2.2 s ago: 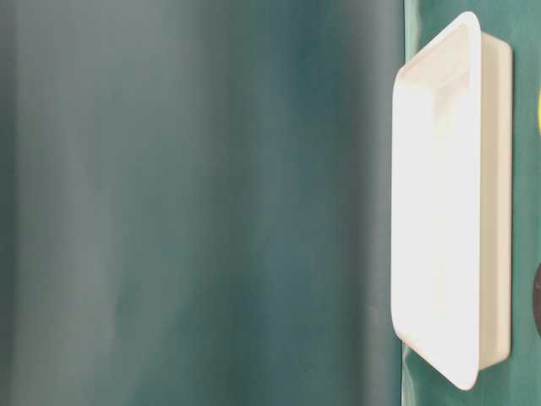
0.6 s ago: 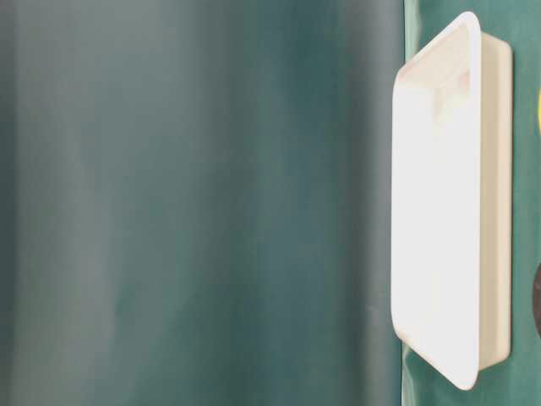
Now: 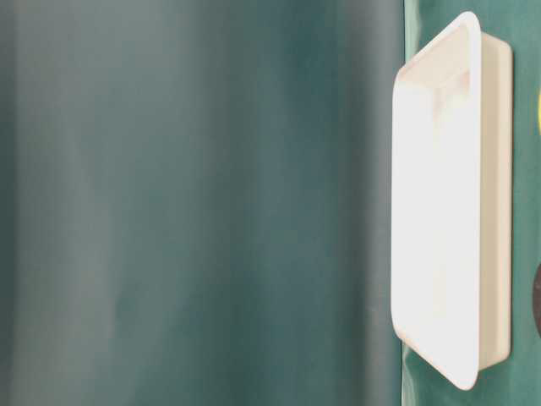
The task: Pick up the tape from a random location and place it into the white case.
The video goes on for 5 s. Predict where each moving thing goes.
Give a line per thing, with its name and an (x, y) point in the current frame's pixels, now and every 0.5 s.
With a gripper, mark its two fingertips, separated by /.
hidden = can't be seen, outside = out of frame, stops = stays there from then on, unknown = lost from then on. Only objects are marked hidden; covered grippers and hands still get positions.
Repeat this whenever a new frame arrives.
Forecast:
left gripper: outside outside (201, 293)/(189, 288) (276, 319)/(262, 298) (314, 335)/(300, 306) (375, 332)/(350, 303) (478, 325)/(436, 299) (539, 321)/(489, 296) outside outside outside

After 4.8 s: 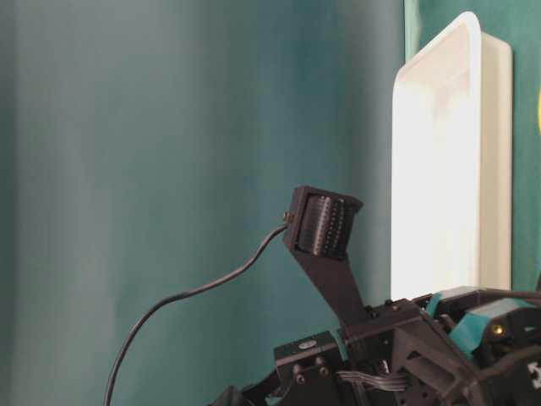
black tape roll: (539, 304) (538, 305) (431, 330) (272, 339) (205, 343) (204, 342) (205, 337) (215, 333) (226, 329) (231, 285) (237, 240)
left gripper: outside outside (466, 340)/(441, 327) (295, 349)/(276, 336) (221, 356)/(205, 342) (219, 355)/(205, 341) (217, 347)/(205, 336) (227, 335)/(217, 328) (238, 323)/(228, 320) (244, 276)/(235, 274) (250, 230)/(241, 227)

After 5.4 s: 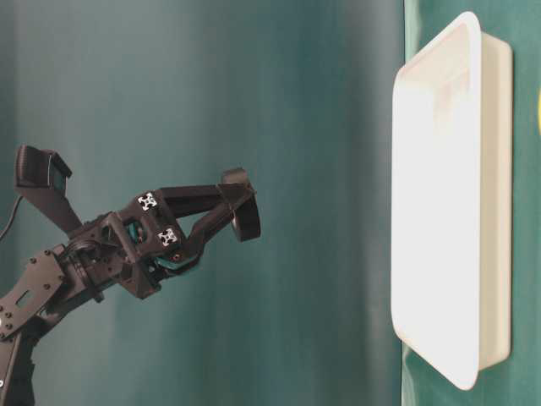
black tape roll: (241, 205) (302, 203) (364, 201) (411, 204) (441, 207) (452, 207) stops
left gripper: (255, 192)/(246, 189) (320, 190)/(309, 188) (385, 188)/(372, 187) (434, 192)/(420, 190) (460, 192)/(444, 193) (465, 188)/(446, 193) (405, 182)/(394, 184) (300, 191)/(290, 201) (255, 205)/(246, 218) (262, 219)/(255, 219) (271, 234)/(261, 224)

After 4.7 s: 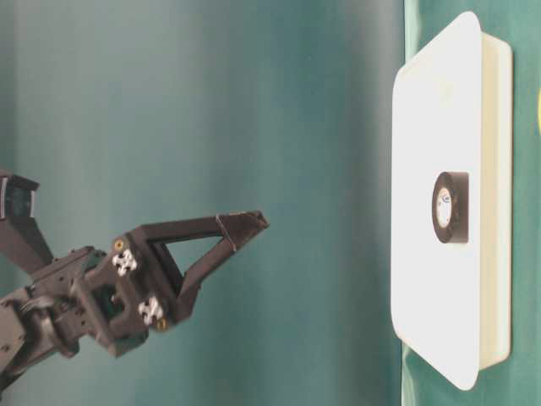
left gripper: (268, 224)/(262, 218) (272, 242)/(259, 228) (227, 327)/(219, 299) outside outside outside outside outside outside outside outside
right gripper: outside outside outside outside outside outside outside outside outside (236, 24)/(227, 45) (236, 147)/(221, 202)

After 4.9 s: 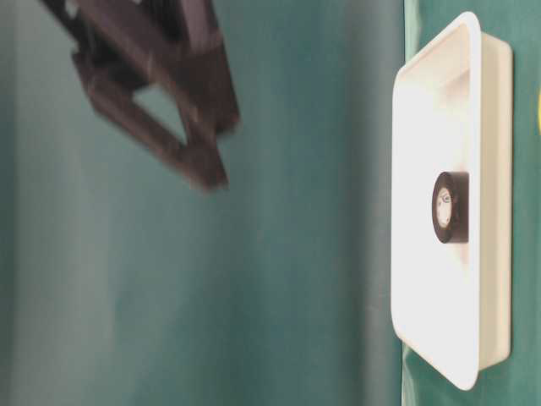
right gripper: (233, 129)/(220, 188) (246, 236)/(227, 272) (246, 249)/(230, 283) (303, 222)/(278, 257) (375, 190)/(338, 226) (434, 163)/(386, 201) (452, 165)/(406, 203) (539, 173)/(506, 210) outside outside outside

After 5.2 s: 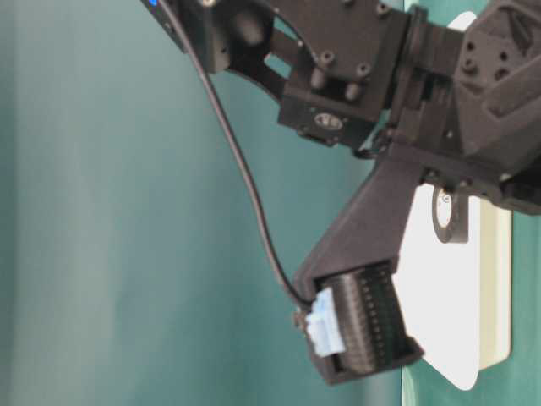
white tape roll: hidden hidden hidden (404, 153) (313, 138) (241, 125) (242, 126) (249, 142) (261, 167) (261, 162) (259, 155)
right gripper: outside outside outside (414, 167)/(397, 182) (320, 155)/(307, 170) (247, 145)/(237, 160) (248, 146)/(238, 161) (253, 158)/(244, 170) (266, 173)/(258, 177) (264, 162)/(257, 164) (261, 153)/(255, 154)

